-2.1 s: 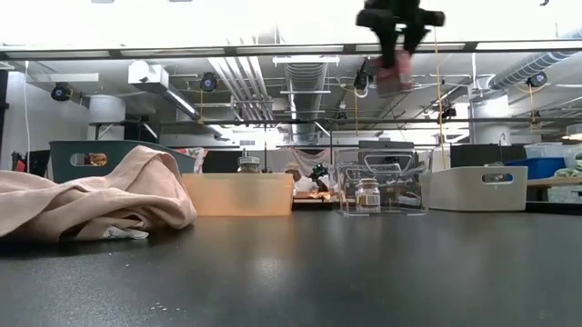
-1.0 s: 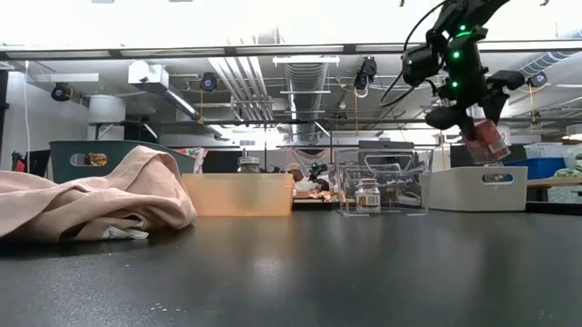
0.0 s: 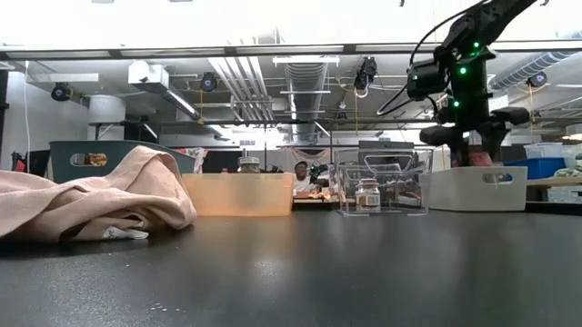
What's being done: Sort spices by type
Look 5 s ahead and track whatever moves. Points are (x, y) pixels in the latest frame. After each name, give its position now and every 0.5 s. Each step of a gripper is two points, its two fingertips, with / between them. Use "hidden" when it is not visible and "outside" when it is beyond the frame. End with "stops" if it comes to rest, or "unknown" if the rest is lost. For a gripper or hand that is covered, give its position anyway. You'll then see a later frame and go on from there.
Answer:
red spice jar: (476, 165) (483, 181) (485, 189) stops
right gripper: (462, 167)/(491, 161) (466, 175)/(495, 170) (462, 172)/(497, 165) (448, 138)/(476, 135) (390, 78)/(413, 86) (368, 69)/(382, 75) (349, 64)/(354, 68) (339, 73)/(344, 78) (335, 76)/(340, 82) stops

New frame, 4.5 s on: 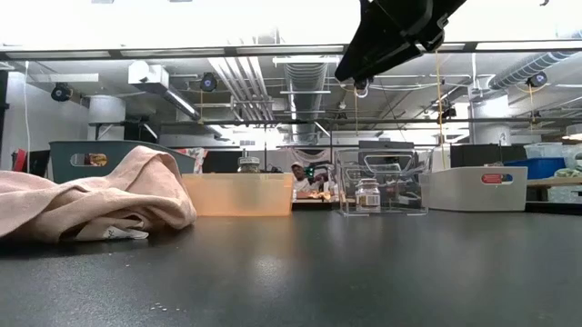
right gripper: (335, 76)/(341, 82) (336, 76)/(343, 82) (336, 76)/(344, 83) (337, 78)/(355, 88) stops

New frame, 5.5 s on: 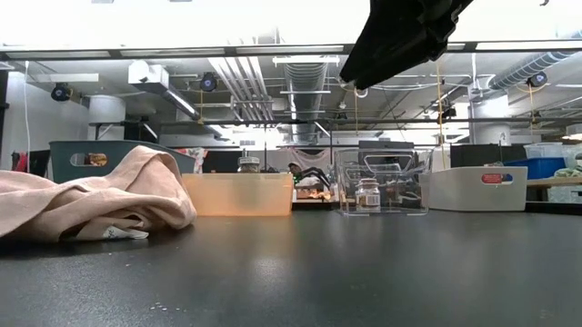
green herb jar: hidden (243, 40) (233, 92) (240, 111) (241, 148) (240, 178) (241, 183) stops
left gripper: outside (234, 25)/(246, 31) (227, 82)/(238, 85) (235, 104)/(244, 106) (236, 141)/(244, 141) (236, 170)/(243, 168) (238, 175)/(244, 173) (238, 175)/(244, 173) (238, 175)/(244, 173) (236, 174)/(242, 171) (233, 152)/(239, 148)
right gripper: (340, 76)/(356, 89) (382, 20)/(387, 40) (383, 8)/(388, 27) (378, 14)/(386, 31) (378, 16)/(387, 34) (381, 21)/(389, 38) (385, 31)/(393, 46) (386, 37)/(395, 52) (384, 36)/(394, 51) (384, 36)/(393, 51) (379, 32)/(389, 45)

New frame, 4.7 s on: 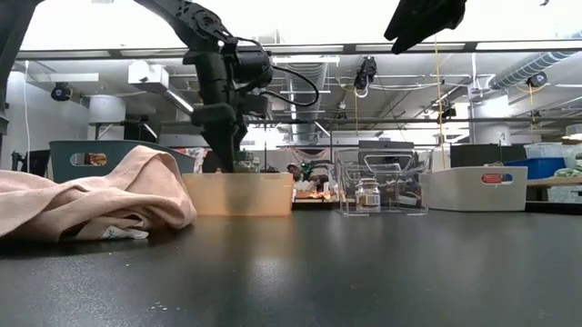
left gripper: (230, 173)/(237, 168) (235, 139)/(240, 135) (243, 71)/(246, 69) (212, 24)/(218, 15) (191, 3)/(186, 1) (153, 5)/(126, 2) (131, 25)/(91, 9) (141, 62)/(107, 49) (148, 76)/(121, 64) (148, 79)/(122, 66) (148, 81)/(124, 68)
right gripper: (384, 36)/(393, 52) (376, 29)/(386, 41) (358, 17)/(366, 27) (351, 25)/(359, 37) (354, 6)/(363, 8) (406, 2)/(402, 11) (472, 1)/(454, 13) (493, 0)/(473, 3) (498, 0)/(471, 9) (503, 0)/(468, 15) (494, 6)/(462, 27)

